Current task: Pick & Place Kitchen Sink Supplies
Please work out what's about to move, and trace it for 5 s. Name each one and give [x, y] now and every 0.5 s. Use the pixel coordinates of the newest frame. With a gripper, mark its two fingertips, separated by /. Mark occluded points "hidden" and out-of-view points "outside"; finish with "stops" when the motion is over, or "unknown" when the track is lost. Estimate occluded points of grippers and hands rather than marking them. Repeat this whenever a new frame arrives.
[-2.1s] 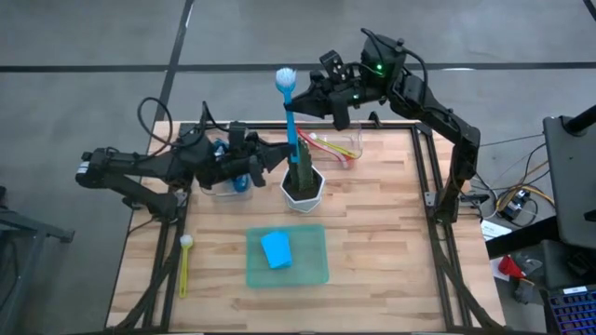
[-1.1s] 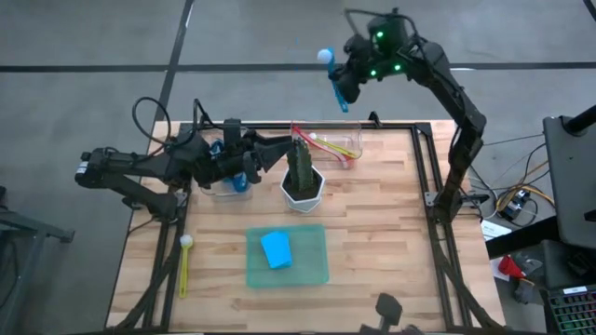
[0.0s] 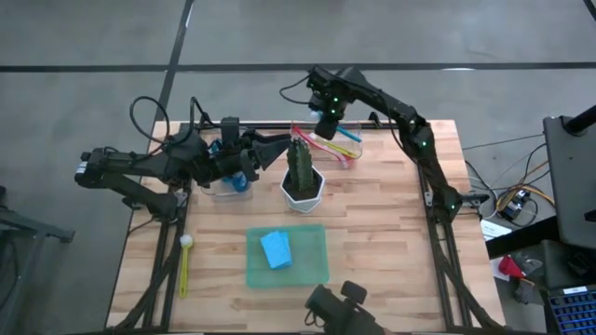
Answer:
blue dish brush: [336, 127] [332, 134] [329, 137] stops
robot's left gripper: [290, 137]/[290, 141] [290, 138]/[290, 142] [290, 139]/[290, 143] [288, 149]/[287, 158] [287, 162]/[288, 169] [252, 188]/[259, 188] [226, 227]/[240, 227] [198, 241]/[211, 243] [184, 243]/[197, 245] [179, 251]/[191, 252] [180, 255]/[192, 256]
robot's right gripper: [328, 126]/[329, 126] [326, 134]/[327, 133] [324, 138]/[326, 134] [331, 119]/[335, 114] [342, 76]/[345, 71] [363, 69]/[366, 65] [368, 86]/[371, 81] [362, 96]/[364, 93] stops

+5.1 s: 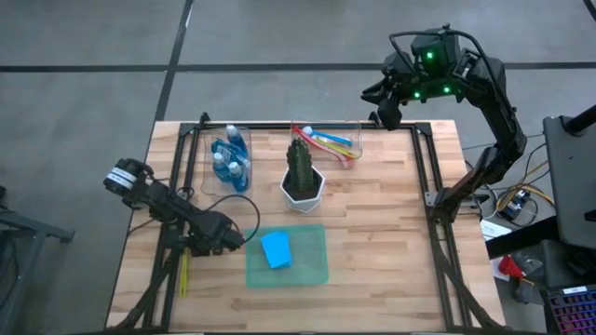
yellow dish brush: [184, 264] [193, 264] [206, 260] [222, 222] [239, 184] [246, 158] [243, 152] [241, 150] [243, 146] [246, 140] [249, 135]
robot's left gripper: [178, 255]/[191, 256] [191, 260]/[194, 260] [204, 256]/[207, 257] [234, 221]/[236, 221] [248, 182]/[250, 183] [249, 151]/[250, 152] [248, 141]/[249, 142] [247, 140]/[248, 141] [249, 136]/[249, 137] stops
robot's right gripper: [361, 99]/[362, 95] [360, 99]/[361, 96] [360, 101]/[361, 98] [363, 105]/[363, 102] [356, 118]/[356, 117] [319, 138]/[316, 132] [282, 150]/[280, 139] [270, 159]/[268, 144] [260, 172]/[257, 159] [256, 174]/[253, 164] [255, 165]/[255, 164]

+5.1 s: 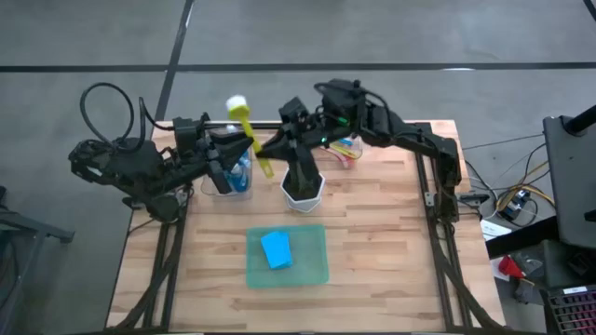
yellow dish brush: [250, 134] [275, 122] [301, 109] [327, 97] [329, 124] [332, 147] [327, 153] [322, 159] stops
robot's left gripper: [250, 134]/[253, 138] [248, 131]/[255, 141] [248, 131]/[255, 141] [247, 130]/[254, 140] [248, 131]/[255, 141] [248, 131]/[255, 141] [248, 132]/[255, 142] [247, 124]/[254, 133] [273, 130]/[273, 130] [235, 118]/[235, 118] [231, 130]/[231, 130]
robot's right gripper: [256, 156]/[256, 156] [280, 93]/[280, 93] [328, 77]/[328, 77] [331, 107]/[331, 106] [337, 138]/[338, 138] [341, 152]/[341, 150] [337, 142]/[341, 133] [340, 108]/[345, 103] [318, 133]/[318, 133] [373, 116]/[373, 116] [387, 137]/[387, 137]

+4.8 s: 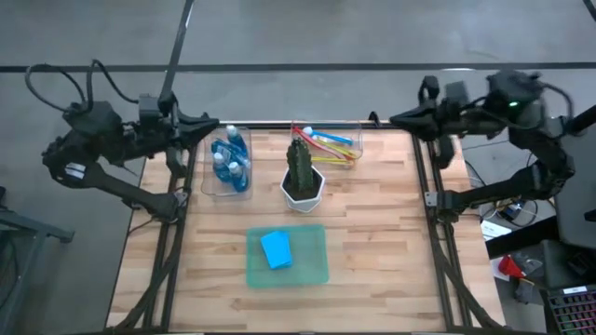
robot's left gripper: [231, 128]/[231, 128] [224, 139]/[224, 139] [233, 162]/[233, 162] [234, 178]/[234, 178] [233, 180]/[233, 180] [237, 186]/[237, 186] stops
robot's right gripper: [387, 123]/[387, 123] [379, 141]/[379, 141] [372, 163]/[372, 163] [379, 177]/[379, 177] [379, 186]/[379, 186] [374, 190]/[374, 190] stops

